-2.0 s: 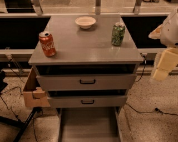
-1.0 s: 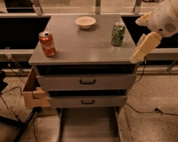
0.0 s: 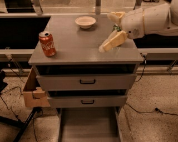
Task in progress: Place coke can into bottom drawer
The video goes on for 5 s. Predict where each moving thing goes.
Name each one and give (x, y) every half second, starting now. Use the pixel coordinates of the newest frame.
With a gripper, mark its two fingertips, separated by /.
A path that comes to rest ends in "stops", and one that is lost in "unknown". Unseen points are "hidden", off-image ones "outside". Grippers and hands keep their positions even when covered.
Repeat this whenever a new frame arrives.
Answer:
red coke can: (48, 44) (48, 44) (48, 44) (48, 44) (48, 44) (48, 44) (48, 44) (48, 44) (48, 44) (50, 43) (58, 41)
robot gripper: (100, 50)/(108, 15) (93, 52)/(101, 19) (86, 54)/(94, 23) (77, 53)/(88, 27) (67, 50)/(82, 28) (58, 49)/(74, 28) (49, 48)/(66, 28) (41, 48)/(58, 29) (39, 47)/(52, 33) (42, 45)/(52, 35) (50, 44)/(61, 31)

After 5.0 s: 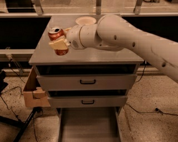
red coke can: (58, 41) (68, 49) (82, 65) (95, 77) (103, 85) (102, 88) (99, 99) (99, 110) (97, 116) (94, 119) (91, 118)
robot gripper: (50, 44)/(61, 31) (59, 54)/(72, 38) (73, 70)/(87, 54) (86, 82)/(99, 67) (96, 89)/(107, 76) (95, 92)/(107, 79) (92, 102)/(105, 91) (92, 113)/(103, 102) (91, 119)/(100, 108) (89, 122)/(97, 112) (86, 122)/(94, 111)

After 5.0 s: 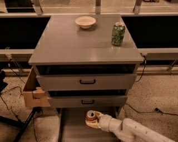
red coke can: (91, 118) (87, 118) (85, 118) (82, 119) (80, 121) (80, 122) stops
robot gripper: (86, 122)/(94, 111) (82, 121)/(90, 111) (80, 121)/(87, 111) (78, 122)/(84, 113) (76, 124)/(82, 115) (76, 125)/(83, 116) (75, 125)/(82, 116) (75, 126)/(83, 116) (74, 130)/(83, 114) (74, 132)/(84, 112) (75, 133)/(86, 112)

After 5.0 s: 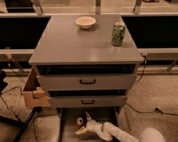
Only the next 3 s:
robot gripper: (75, 133)/(86, 112) (84, 139)/(93, 115) (89, 141)/(98, 117) (93, 141)/(103, 117) (97, 141)/(108, 117) (104, 141)/(115, 116) (116, 141)/(128, 116)

